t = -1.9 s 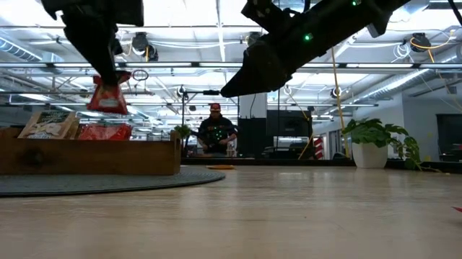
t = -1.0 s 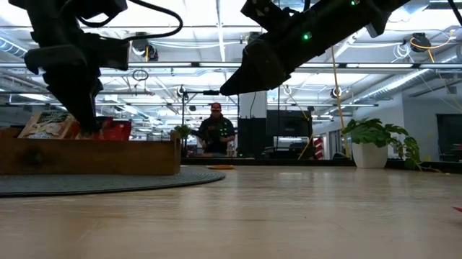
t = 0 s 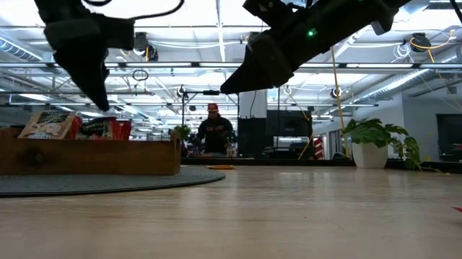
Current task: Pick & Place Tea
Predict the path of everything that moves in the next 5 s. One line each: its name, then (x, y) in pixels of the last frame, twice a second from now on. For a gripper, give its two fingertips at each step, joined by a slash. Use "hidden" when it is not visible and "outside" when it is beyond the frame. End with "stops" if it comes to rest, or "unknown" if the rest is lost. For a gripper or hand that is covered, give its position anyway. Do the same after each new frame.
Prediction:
red tea packet: (459, 209) (459, 209) (459, 209) (459, 209) (459, 209) (459, 209) (459, 209) (459, 209) (458, 209) (456, 208) (408, 199)
robot's left gripper: (111, 111)/(108, 105) (99, 128)/(89, 122) (110, 130)/(106, 128) (101, 117)/(92, 110) (98, 115)/(97, 114) (95, 137)/(94, 137) (108, 134)/(108, 135) (144, 98)/(143, 98) (138, 15)/(135, 13) outside outside
robot's right gripper: (220, 89)/(228, 84) (220, 89)/(228, 84) (219, 88)/(228, 83) (219, 87)/(227, 82) (219, 87)/(227, 83) (219, 87)/(227, 83) (219, 87)/(228, 83) (220, 81)/(228, 78) (336, 94)/(314, 97) outside outside/(412, 219)

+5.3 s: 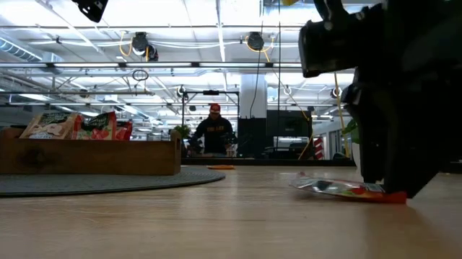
red tea packet: (349, 189) (348, 191) (337, 190) (319, 186) (230, 112) (207, 99) (205, 96) (203, 92) (203, 93) (204, 94) (203, 86)
robot's left gripper: outside outside outside outside outside outside (185, 49)/(186, 46) (179, 69)/(186, 48) (192, 90)/(204, 65) (195, 85)/(203, 67) (197, 71)/(197, 71)
robot's right gripper: (393, 203)/(370, 186) (341, 158)/(328, 154) outside/(355, 254) (343, 246)/(342, 246) (204, 102)/(204, 102) (200, 96)/(200, 96) (194, 84)/(194, 84) (194, 84)/(194, 84) (194, 84)/(194, 84) (194, 86)/(194, 86) (192, 77)/(193, 76)

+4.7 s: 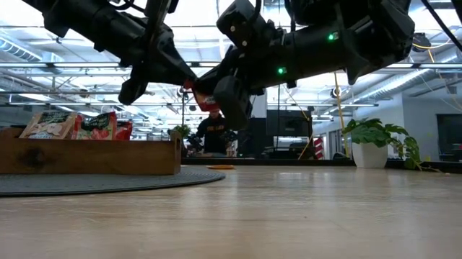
red tea packet: (204, 94) (181, 81) (136, 86) (103, 118) (87, 138) (88, 139) (94, 130) stops
robot's left gripper: (197, 80)/(199, 75) (184, 56)/(184, 55) (117, 70)/(117, 70) (86, 112)/(86, 112) (88, 133)/(88, 133) (98, 120)/(98, 120) (100, 118)/(100, 118) (101, 118)/(104, 116) (124, 96)/(128, 89) (87, 107)/(87, 107) (116, 79)/(116, 79)
robot's right gripper: (194, 83)/(194, 83) (194, 78)/(196, 75) (216, 58)/(227, 50) (258, 45)/(269, 43) (259, 39)/(267, 39) (259, 39)/(267, 39) (259, 39)/(267, 38) (259, 39)/(267, 38) (257, 36)/(264, 37) (257, 40)/(264, 40) (270, 60)/(279, 54)

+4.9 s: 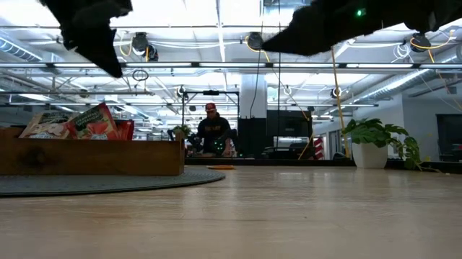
robot's left gripper: (119, 84)/(120, 84) (120, 84)/(126, 82) (124, 110)/(136, 108) (123, 126)/(136, 127) (154, 115)/(166, 110) (153, 107)/(166, 103) (130, 142)/(146, 140) (108, 143)/(125, 143) (134, 132)/(147, 128) (149, 113)/(161, 109) (152, 121)/(164, 116)
robot's right gripper: (261, 46)/(269, 44) (299, 47)/(302, 49) (358, 47)/(351, 52) (364, 43)/(356, 49) stops

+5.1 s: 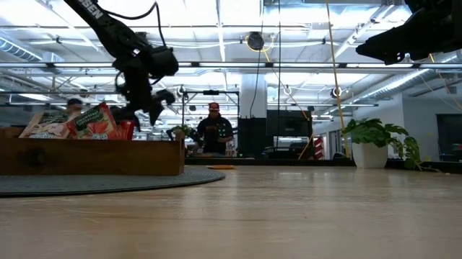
robot's left gripper: (144, 129)/(156, 124) (114, 147)/(126, 143) (94, 146)/(108, 144) (65, 158)/(80, 157) (69, 159)/(84, 158) (72, 162)/(88, 161) (71, 159)/(88, 159) (79, 167)/(94, 165) (74, 172)/(92, 171) (75, 169)/(93, 170) (85, 172)/(86, 172)

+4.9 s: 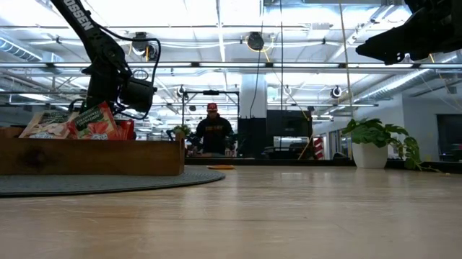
orange tea packet: hidden hidden hidden hidden hidden hidden hidden hidden (177, 102) (168, 115) (160, 128)
robot's left gripper: (83, 172)/(89, 172) (84, 160)/(87, 160) (45, 155)/(77, 162) (61, 168)/(87, 170) (67, 173)/(78, 174) (88, 165)/(88, 165) (112, 129)/(112, 129) (156, 101)/(156, 101) (160, 101)/(160, 101) (157, 120)/(157, 120) (156, 131)/(156, 131)

